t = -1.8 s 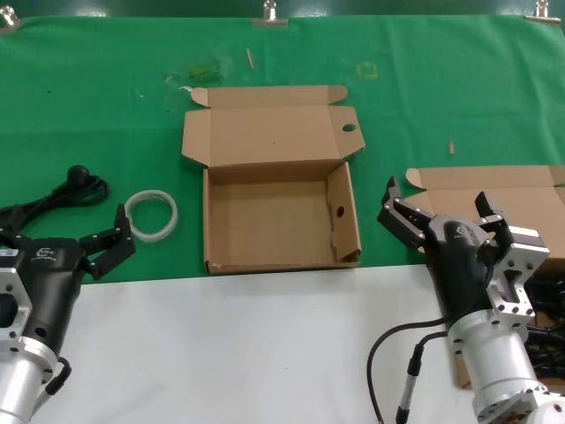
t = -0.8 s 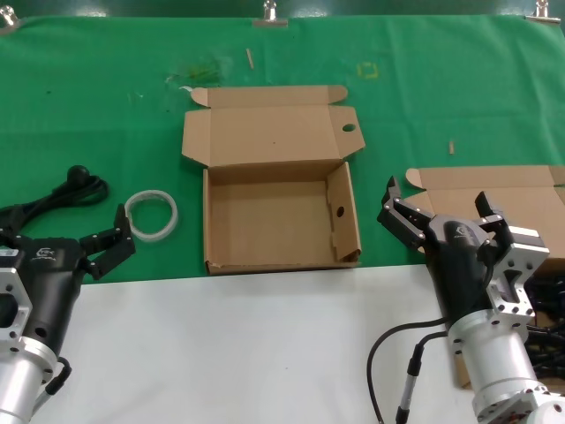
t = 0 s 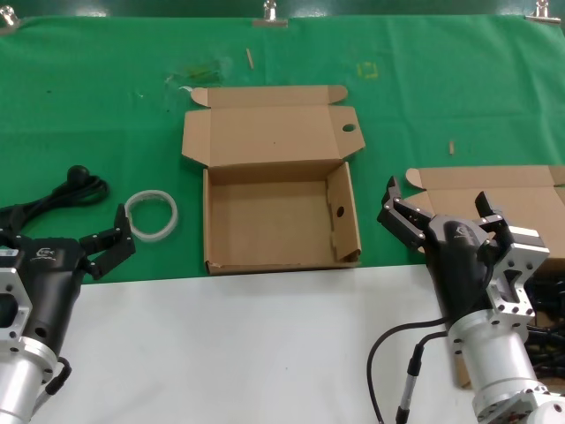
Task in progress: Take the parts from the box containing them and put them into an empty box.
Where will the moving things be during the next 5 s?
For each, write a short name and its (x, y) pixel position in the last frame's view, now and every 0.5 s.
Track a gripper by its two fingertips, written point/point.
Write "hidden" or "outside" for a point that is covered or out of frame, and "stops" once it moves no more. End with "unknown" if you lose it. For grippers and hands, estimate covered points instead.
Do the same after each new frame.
robot's right gripper: (395, 179)/(480, 196) (395, 179)/(480, 196) (449, 192)/(553, 211) (482, 284)/outside (542, 341)/outside (538, 328)/outside (523, 341)/outside (534, 355)/outside (537, 351)/outside (533, 350)/outside (525, 349)/outside

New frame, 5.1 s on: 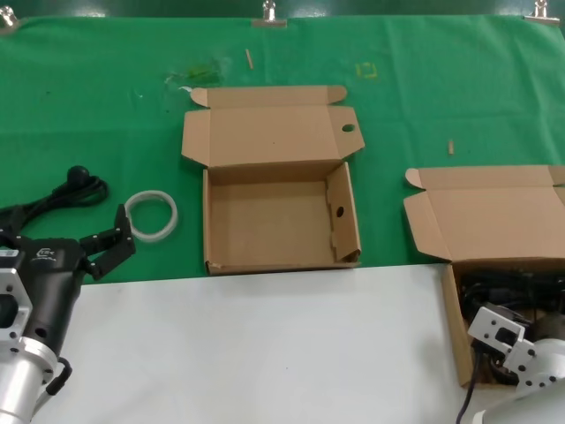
bundled black power cable: (526, 290) (526, 288) (529, 285) (533, 286) (539, 287) (542, 288) (541, 288) (559, 276) (491, 220) (422, 186) (350, 182)
robot's right gripper: (526, 347)/outside (523, 335)/(563, 269) (517, 319)/(556, 263) (527, 312)/(553, 278) (532, 308)/(544, 292) (532, 304)/(539, 296) (531, 302)/(539, 294) (560, 278)/outside (496, 219)/(506, 212) (369, 174)/(378, 166) (287, 177)/(295, 169)

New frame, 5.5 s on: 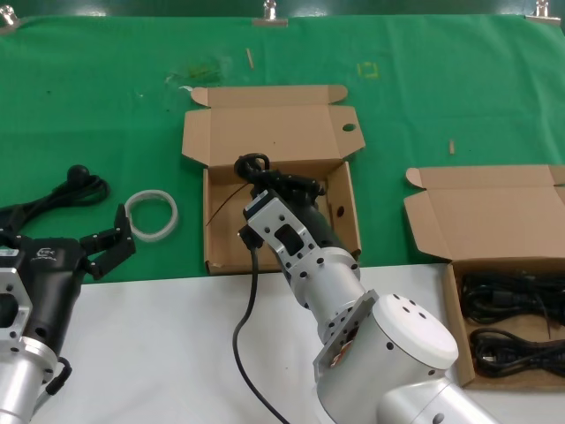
bundled black power cable: (279, 178) (272, 184) (257, 188) (241, 188) stops
robot's right gripper: (256, 181)/(265, 173) (266, 185)/(278, 174) (266, 196)/(297, 169) (258, 208)/(311, 162) (270, 199)/(342, 154) (296, 183)/(381, 152) (330, 175)/(419, 157) (367, 175)/(457, 169) (403, 183)/(492, 187) (407, 185)/(496, 189) (407, 185)/(496, 189)

